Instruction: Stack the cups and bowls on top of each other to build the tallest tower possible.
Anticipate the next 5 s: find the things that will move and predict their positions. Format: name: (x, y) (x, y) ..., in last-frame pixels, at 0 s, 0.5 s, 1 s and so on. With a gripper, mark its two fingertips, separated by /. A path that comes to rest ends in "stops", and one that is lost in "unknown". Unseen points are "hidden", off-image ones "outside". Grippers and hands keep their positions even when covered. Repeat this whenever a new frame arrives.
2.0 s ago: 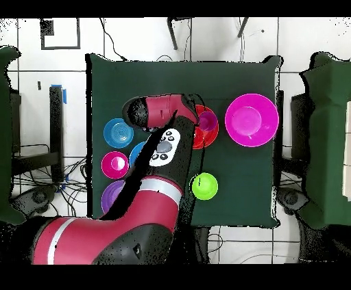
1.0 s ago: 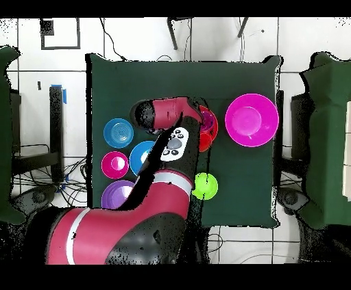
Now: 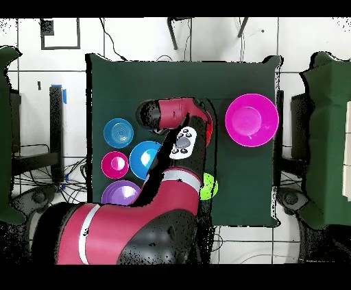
gripper: (178, 119)/(185, 125) (176, 118)/(183, 124) (173, 112)/(181, 118) (170, 104)/(177, 111) (166, 105)/(174, 113) (164, 117)/(172, 123) (163, 129)/(172, 134) (160, 134)/(169, 138) (162, 135)/(173, 139) (172, 134)/(183, 137) (179, 136)/(190, 140)

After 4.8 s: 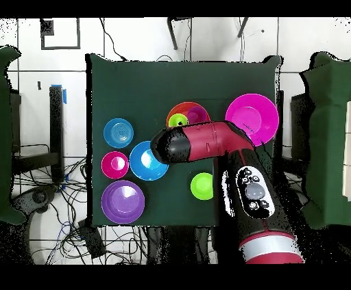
gripper: (177, 135)/(188, 139) (181, 139)/(192, 142) (179, 142)/(190, 144) (178, 143)/(188, 145) (182, 142)/(192, 143) (183, 139)/(194, 140) (182, 132)/(193, 133) (183, 128)/(193, 129) (181, 124)/(193, 125) (182, 126)/(193, 127) (183, 127)/(194, 128)

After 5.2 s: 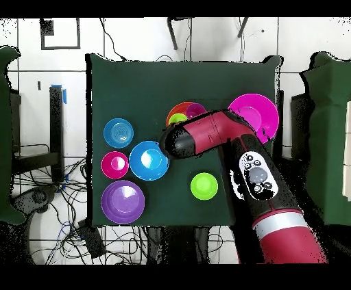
gripper: (184, 127)/(195, 128) (193, 125)/(204, 127) (196, 125)/(207, 127) (188, 126)/(199, 127) (183, 127)/(194, 128) (185, 125)/(196, 126) (188, 125)/(198, 126) (188, 127)/(199, 128) (189, 126)/(200, 127) (191, 126)/(202, 127) (190, 129)/(201, 129)

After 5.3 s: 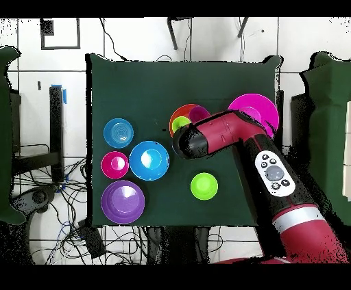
purple cup: (199, 116) (198, 116) (197, 117) (196, 118) (196, 118) (195, 119) (194, 121) (194, 119) (193, 115) (195, 115) (192, 117)
lime green cup: (182, 126) (182, 127) (182, 131) (182, 134) (180, 133) (175, 132) (171, 130) (174, 126) (181, 129) (181, 131) (176, 130)
gripper: (190, 130)/(201, 130) (190, 132)/(200, 132) (190, 135)/(201, 135) (189, 140)/(199, 140) (184, 142)/(194, 142) (175, 141)/(186, 141) (169, 140)/(179, 138) (175, 135)/(184, 133) (190, 129)/(200, 127) (194, 126)/(205, 125) (190, 127)/(201, 126)

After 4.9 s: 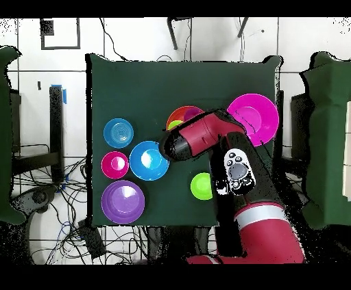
gripper: (191, 127)/(201, 126) (184, 125)/(195, 124) (182, 125)/(193, 125) (185, 128)/(196, 127) (190, 126)/(202, 126) (183, 130)/(194, 129) (176, 131)/(187, 131) (173, 134)/(184, 134) (165, 141)/(176, 140) (161, 145)/(171, 144) (164, 144)/(174, 143)

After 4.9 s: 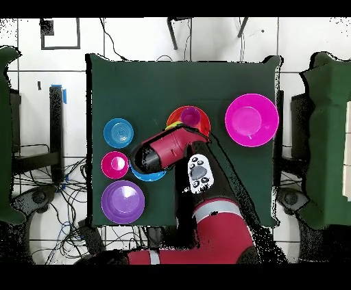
gripper: (164, 144)/(174, 144) (165, 141)/(175, 141) (161, 140)/(171, 139) (158, 139)/(168, 139) (159, 132)/(169, 132) (165, 123)/(176, 124) (166, 119)/(177, 120) (164, 122)/(174, 123) (165, 122)/(175, 123) (168, 128)/(178, 129) (165, 135)/(175, 136)

